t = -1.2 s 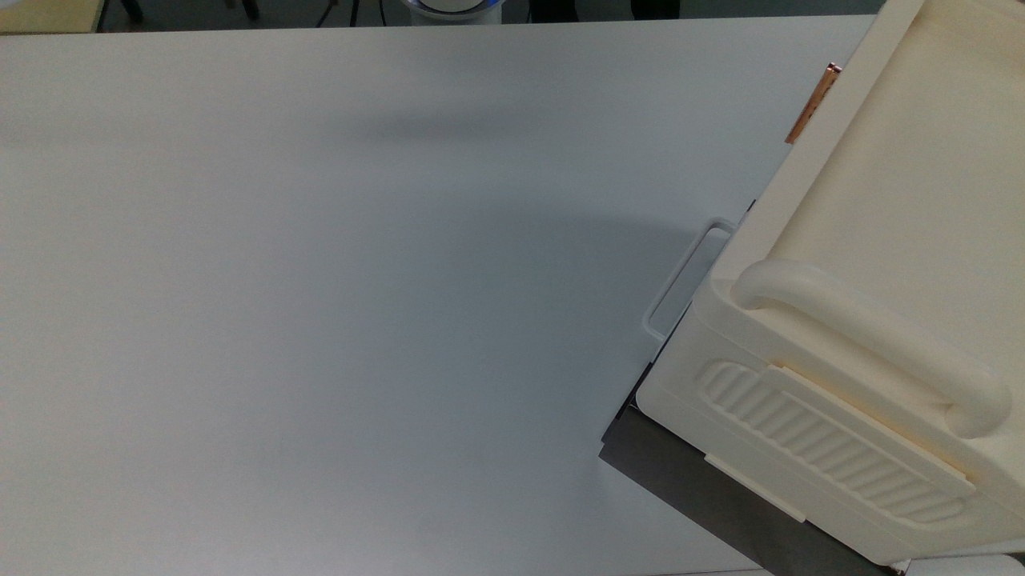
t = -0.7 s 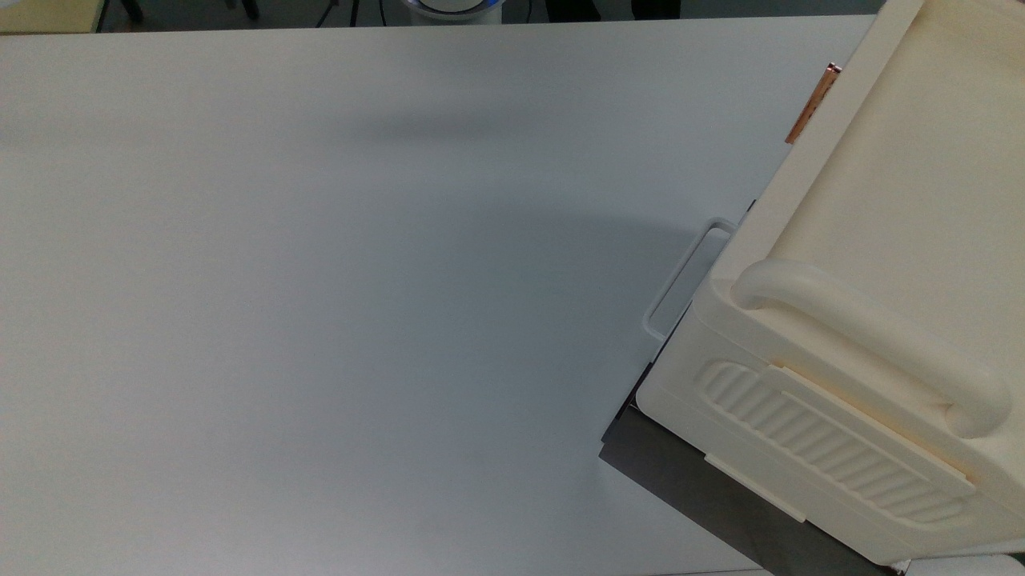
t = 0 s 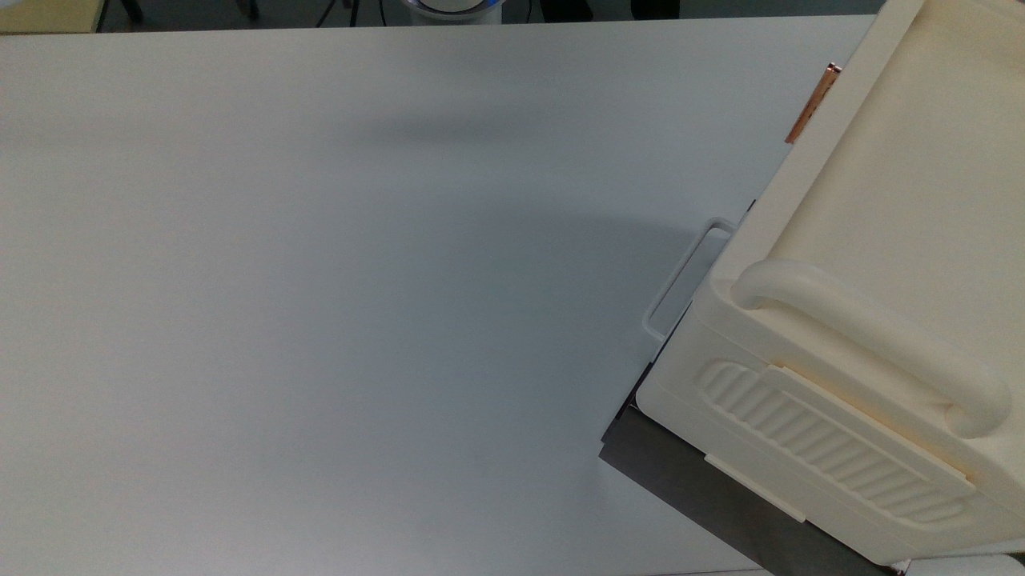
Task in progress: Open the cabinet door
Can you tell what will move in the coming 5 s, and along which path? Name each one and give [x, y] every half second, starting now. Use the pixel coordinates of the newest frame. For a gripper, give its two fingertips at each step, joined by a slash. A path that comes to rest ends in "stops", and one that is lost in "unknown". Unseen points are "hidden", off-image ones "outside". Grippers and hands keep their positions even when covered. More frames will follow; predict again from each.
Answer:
cream cabinet door with copper handle: [758, 206] [758, 206] [758, 206] [758, 206] [758, 206] [758, 206] [758, 206] [756, 204] [746, 195] [731, 188] [727, 187]
gripper: [260, 6]/[352, 0] [443, 43]/[532, 14] [630, 82]/[706, 38] [738, 93]/[800, 45] [775, 118]/[828, 66] [796, 118]/[836, 75] [810, 110]/[823, 97] [811, 109]/[821, 98] [767, 90]/[777, 79] [624, 65]/[685, 16] [717, 13]/outside

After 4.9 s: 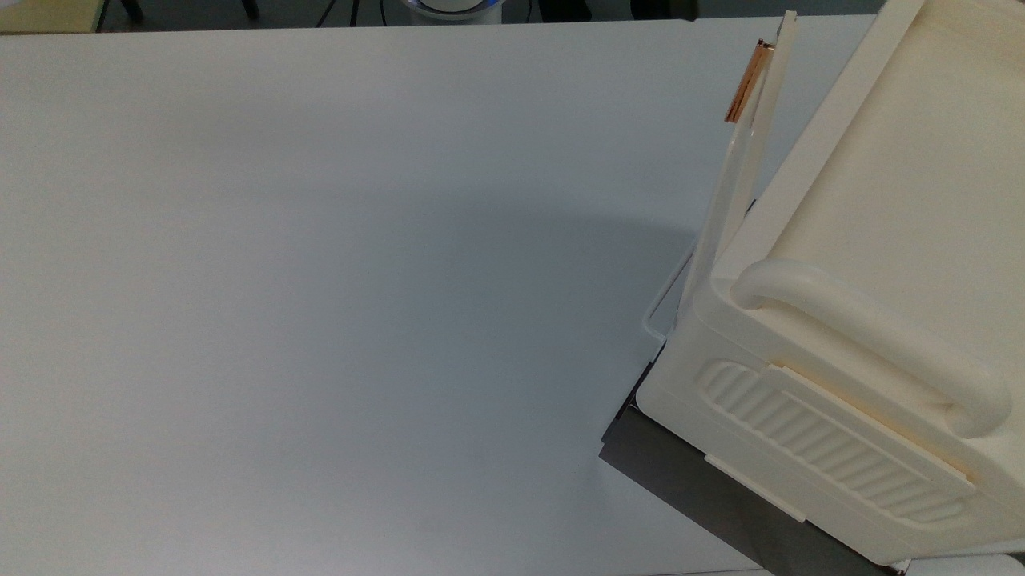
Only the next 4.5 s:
cream cabinet door with copper handle: [727, 187] [727, 187] [727, 187] [700, 188] [617, 195] [571, 221] [556, 234] [547, 244] [543, 248] [549, 240]
gripper: [690, 18]/outside [826, 2]/outside [834, 33]/outside [796, 61]/[853, 1] [621, 87]/[697, 37] [508, 97]/[599, 67] [435, 109]/[532, 86] [434, 146]/[534, 125] [400, 116]/[495, 99] [334, 62]/[428, 63]

